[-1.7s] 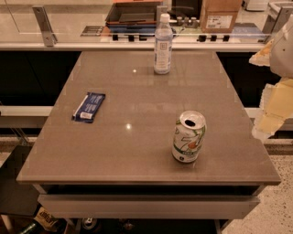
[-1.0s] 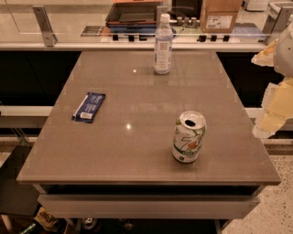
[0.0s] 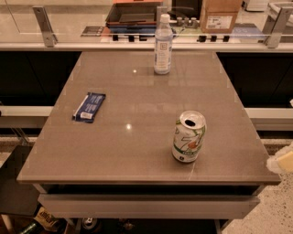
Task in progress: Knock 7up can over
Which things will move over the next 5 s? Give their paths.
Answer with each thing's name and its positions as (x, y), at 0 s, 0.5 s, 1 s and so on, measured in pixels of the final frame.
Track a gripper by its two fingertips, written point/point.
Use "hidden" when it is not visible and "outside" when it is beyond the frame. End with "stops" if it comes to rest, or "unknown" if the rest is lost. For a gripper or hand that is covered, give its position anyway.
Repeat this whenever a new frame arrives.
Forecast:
robot gripper: (290, 102)/(268, 165) (285, 110)/(257, 173) (277, 113)/(247, 179) (266, 114)/(239, 183) (258, 116)/(233, 186) (242, 121)/(220, 189) (228, 123)/(209, 192) (216, 124)/(199, 191) (205, 122)/(187, 185) (195, 124)/(174, 171) (185, 125)/(168, 159)

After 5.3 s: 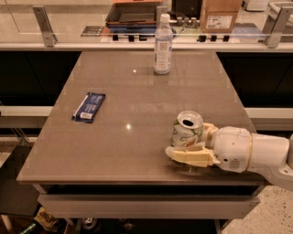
7up can: (187, 136) (183, 125) (178, 116) (174, 117) (171, 126) (169, 132) (170, 129) (171, 125) (168, 126) (158, 118) (148, 117)
robot gripper: (179, 126)/(166, 151) (175, 115)/(164, 138) (166, 104)/(160, 132) (158, 102)/(159, 134) (153, 111)/(162, 143) (150, 117)/(164, 148) (151, 114)/(166, 145) (152, 109)/(170, 140) (148, 111)/(171, 139) (137, 103)/(163, 130) (128, 101)/(156, 128)

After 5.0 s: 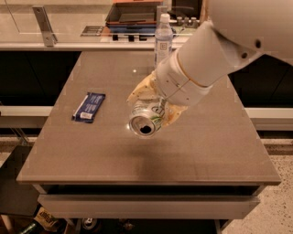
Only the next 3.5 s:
7up can: (148, 117) (147, 128) (145, 141) (148, 146) (147, 146) (150, 147) (152, 148) (145, 143)
robot gripper: (128, 101)/(156, 128) (127, 113)/(156, 137) (126, 128)/(156, 149) (131, 134)/(160, 152) (130, 133)/(159, 151) (130, 131)/(167, 153) (130, 128)/(175, 154) (123, 118)/(189, 158)

